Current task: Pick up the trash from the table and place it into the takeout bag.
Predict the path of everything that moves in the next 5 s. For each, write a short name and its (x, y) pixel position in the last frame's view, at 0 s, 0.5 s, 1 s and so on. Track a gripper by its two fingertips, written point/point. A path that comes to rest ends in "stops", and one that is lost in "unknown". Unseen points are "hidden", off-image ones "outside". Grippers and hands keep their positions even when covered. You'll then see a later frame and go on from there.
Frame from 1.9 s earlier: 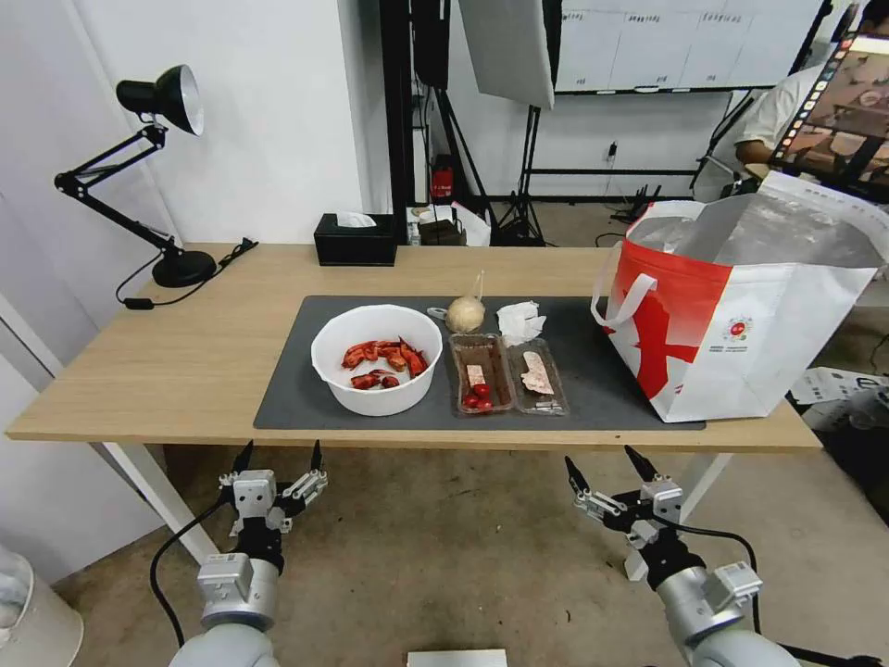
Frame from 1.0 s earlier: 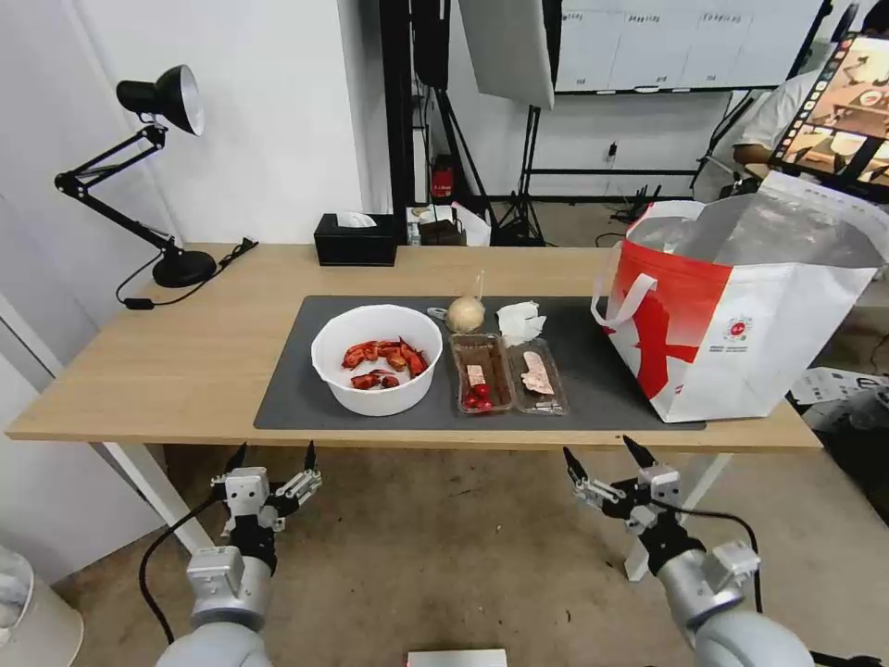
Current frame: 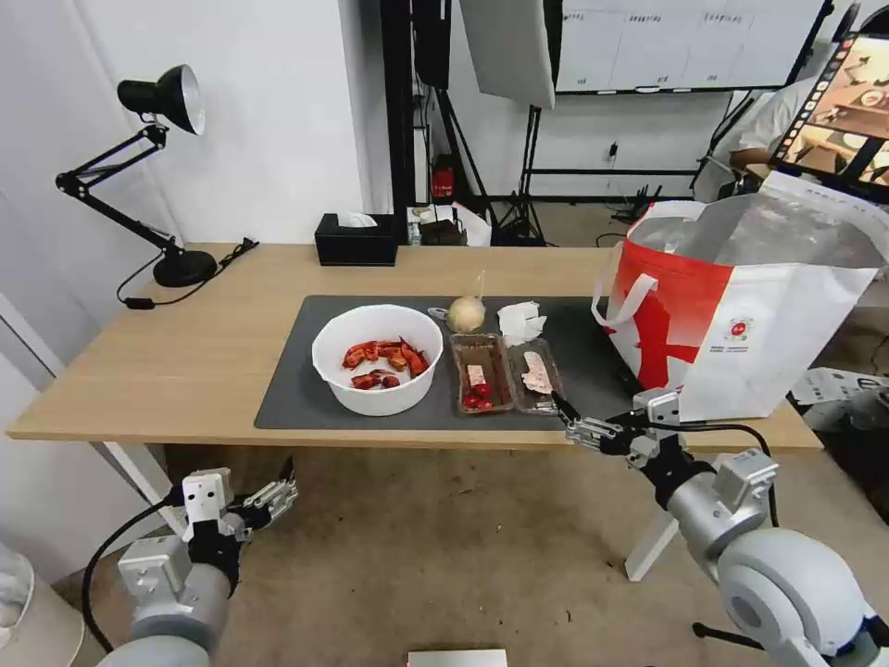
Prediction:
robot's left gripper: (214, 471)/(289, 461) (235, 437)/(308, 428) (236, 438)/(310, 431) (237, 439)/(310, 432) (238, 440)/(312, 435) (245, 438)/(318, 436) (247, 446)/(319, 443) (248, 452)/(319, 449) (243, 456)/(314, 452) stops
robot's right gripper: (616, 375)/(555, 393) (614, 383)/(554, 401) (614, 385)/(553, 402) (611, 387)/(551, 404) (601, 407)/(552, 393) (558, 436)/(538, 389) (542, 431)/(521, 382) (540, 422)/(522, 373) (534, 417)/(516, 368) (531, 415)/(513, 367) (545, 373)/(525, 329)

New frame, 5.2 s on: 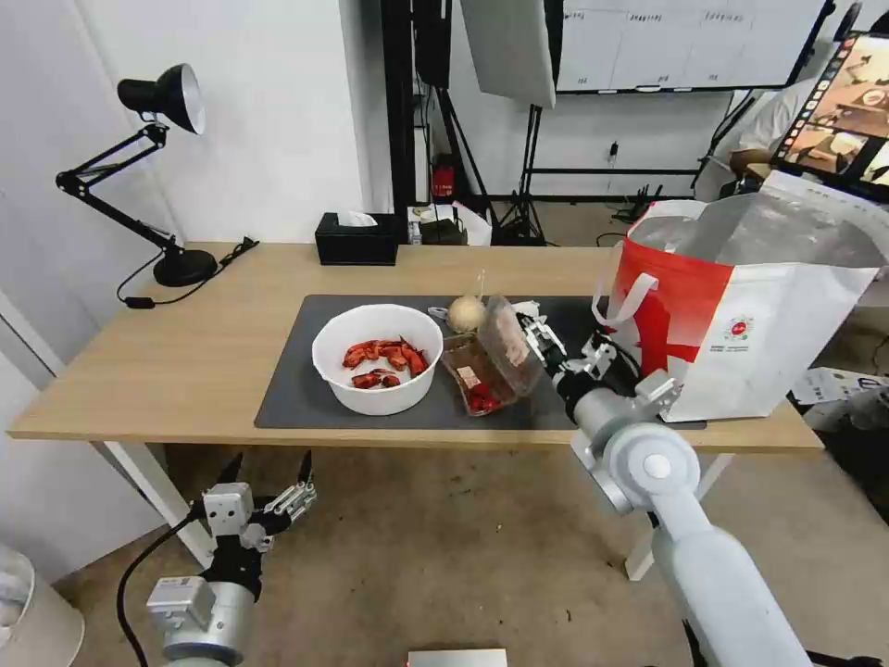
robot's left gripper: (238, 457)/(309, 452) (234, 458)/(306, 453) (236, 459)/(307, 453) (241, 446)/(311, 440) (290, 426)/(353, 422) (361, 422)/(415, 432) (386, 410)/(437, 418) (423, 391)/(470, 394) (445, 383)/(490, 384) (435, 379)/(479, 370) (436, 380)/(474, 356)
robot's right gripper: (539, 354)/(517, 314) (505, 376)/(474, 340) (508, 373)/(479, 336) (502, 306)/(473, 310) (459, 322)/(454, 326) (442, 345)/(441, 345) (453, 338)/(453, 338) (465, 352)/(465, 352) stops

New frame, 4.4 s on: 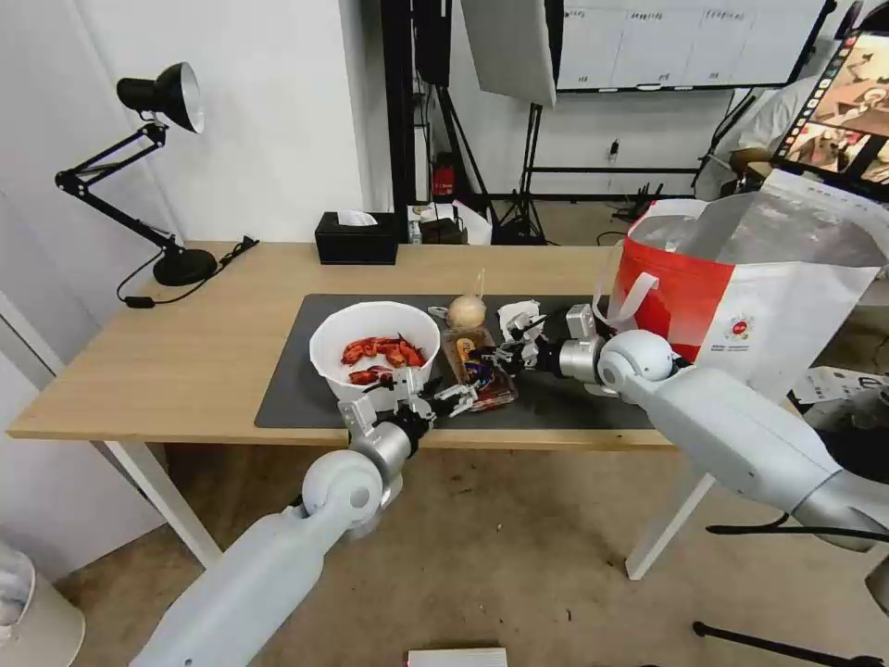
clear plastic clamshell box with cherry tomatoes: (478, 370) (478, 369) (478, 368) (480, 368) (486, 368) (483, 347) (463, 260) (522, 165) (702, 146) (747, 164) hidden
robot's left gripper: (438, 379)/(482, 372) (433, 381)/(472, 360) (446, 386)/(483, 360) (458, 382)/(486, 362) (471, 371)/(479, 365) (474, 365)/(474, 365) (427, 280)/(428, 280) (518, 141)/(518, 141) (687, 139)/(688, 139) (722, 187)/(722, 188) (720, 154)/(748, 176)
robot's right gripper: (472, 353)/(472, 353) (471, 352)/(471, 352) (476, 352)/(476, 352) (478, 350)/(478, 350) (479, 350)/(479, 350) (483, 310)/(483, 310) (556, 293)/(537, 297) (596, 354)/(545, 372) (592, 394)/(539, 410) (589, 403)/(536, 418) (586, 399)/(533, 414)

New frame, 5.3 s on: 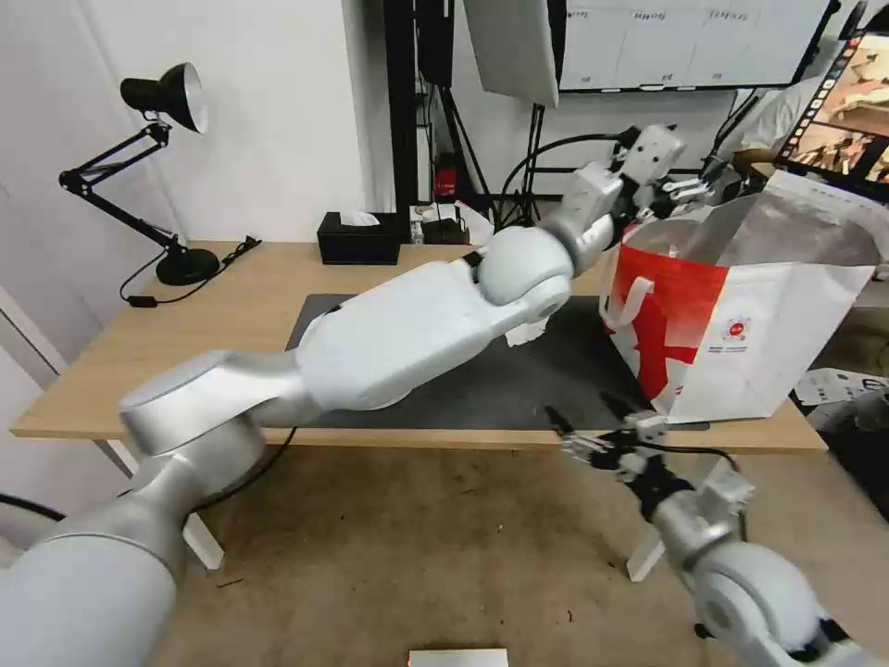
robot's left gripper: (666, 130)/(724, 168) (436, 254)/(496, 281) (312, 376)/(377, 390) (300, 430)/(365, 434) (302, 431)/(366, 435) (303, 432)/(367, 437) (305, 433)/(368, 437) (302, 430)/(366, 435) (295, 434)/(359, 437) (290, 440)/(354, 442) (293, 442)/(356, 444)
robot's right gripper: (605, 396)/(550, 409) (633, 389)/(575, 398) (644, 391)/(582, 401) (642, 419)/(579, 430) (635, 429)/(573, 439) (632, 429)/(570, 441) (629, 429)/(568, 441) (577, 349)/(525, 367) (550, 290)/(500, 301) (545, 306)/(499, 313) (539, 315)/(507, 319)

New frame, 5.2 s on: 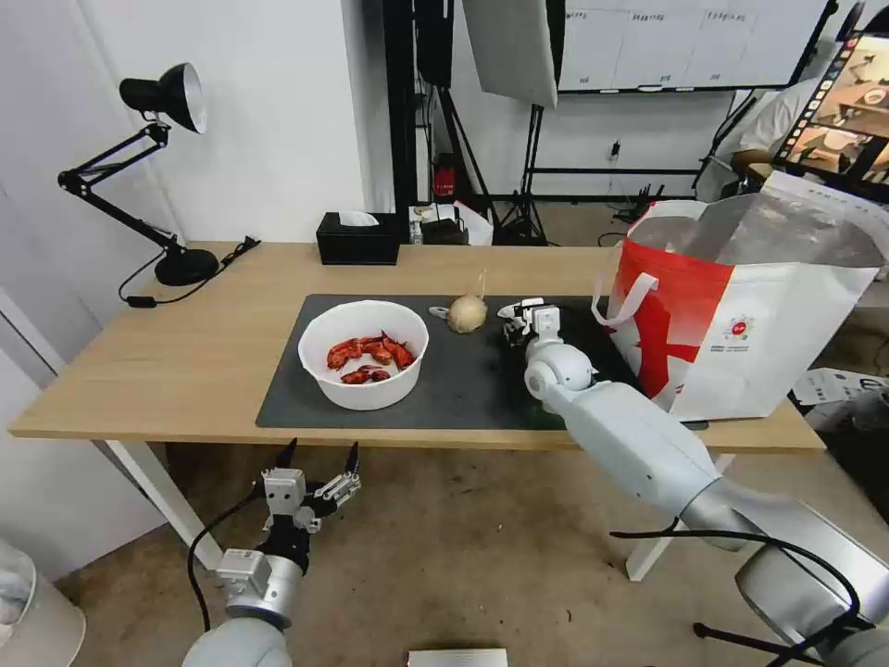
crumpled white tissue: (518, 320) (515, 290) (616, 243) (717, 196) hidden hidden hidden hidden hidden hidden hidden
robot's left gripper: (293, 442)/(356, 444) (294, 437)/(358, 440) (297, 435)/(363, 438) (300, 434)/(367, 438) (300, 434)/(366, 438) (299, 432)/(366, 436) (270, 437)/(342, 438) (271, 451)/(342, 452) (273, 453)/(344, 455) (274, 454)/(345, 457) (294, 444)/(361, 451)
robot's right gripper: (535, 317)/(510, 320) (514, 294)/(514, 294) (650, 166)/(650, 166) (744, 190)/(736, 190) (762, 208)/(711, 207) (736, 201)/(664, 196) (615, 266)/(552, 280) (621, 422)/(562, 431) (621, 427)/(562, 436) (614, 433)/(555, 442) (574, 341)/(522, 352)

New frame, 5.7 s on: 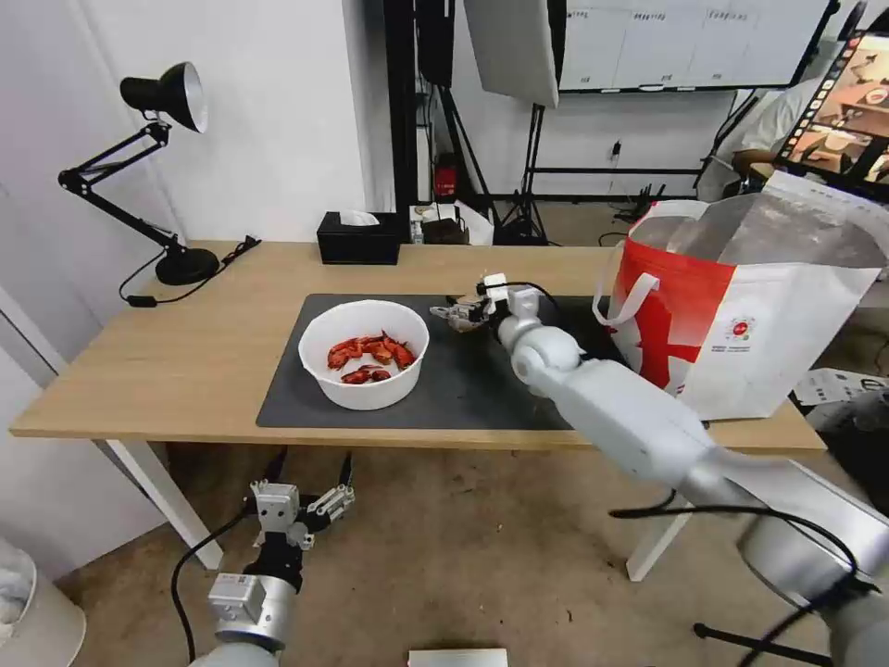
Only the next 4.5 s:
small peeled coconut with straw: (465, 314) (466, 314) (470, 310) (495, 295) (584, 267) (672, 240) (725, 224) hidden hidden hidden
robot's right gripper: (494, 287)/(450, 297) (486, 301)/(444, 314) (482, 310)/(459, 317) (492, 269)/(488, 270) (664, 183)/(659, 183) (718, 207)/(702, 208) (743, 203)/(684, 207) (744, 217)/(666, 222) (647, 229)/(579, 234) (609, 352)/(551, 372)

